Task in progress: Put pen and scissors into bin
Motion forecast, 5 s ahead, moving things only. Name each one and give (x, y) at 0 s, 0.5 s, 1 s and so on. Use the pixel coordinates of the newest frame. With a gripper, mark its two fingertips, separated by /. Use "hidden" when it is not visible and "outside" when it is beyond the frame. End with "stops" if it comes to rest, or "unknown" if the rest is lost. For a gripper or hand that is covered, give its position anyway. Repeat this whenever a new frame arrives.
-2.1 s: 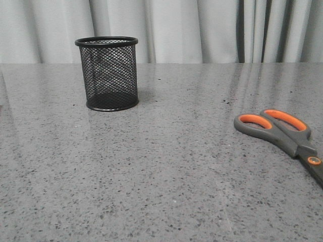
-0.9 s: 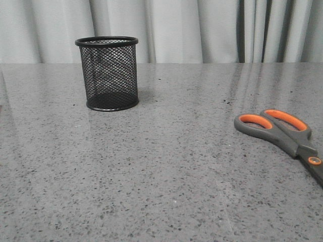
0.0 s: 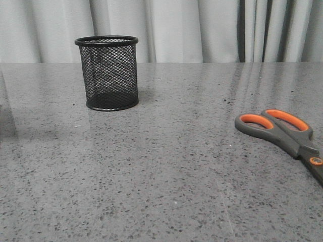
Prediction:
pink pen with clear cap: hidden hidden (2, 101) (20, 41) (60, 6) (107, 14) (105, 52) (110, 60) (103, 61) (104, 62) (107, 63)
robot's left gripper: outside outside outside (21, 62)/(26, 61) outside outside outside outside stops
robot's right gripper: outside outside outside outside outside outside outside outside (279, 119)/outside (270, 154)/(320, 151) (284, 161)/(315, 158)

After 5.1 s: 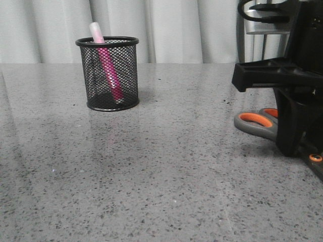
pink pen with clear cap: (107, 63) (107, 63) (104, 63) (101, 63) stops
grey and orange scissors: (286, 135) (208, 21) (169, 26) (130, 30) (91, 34) stops
robot's right gripper: (290, 159)/(311, 157) (202, 29)/(218, 31) outside (98, 6)/(112, 7) (92, 7)/(118, 10) outside outside stops

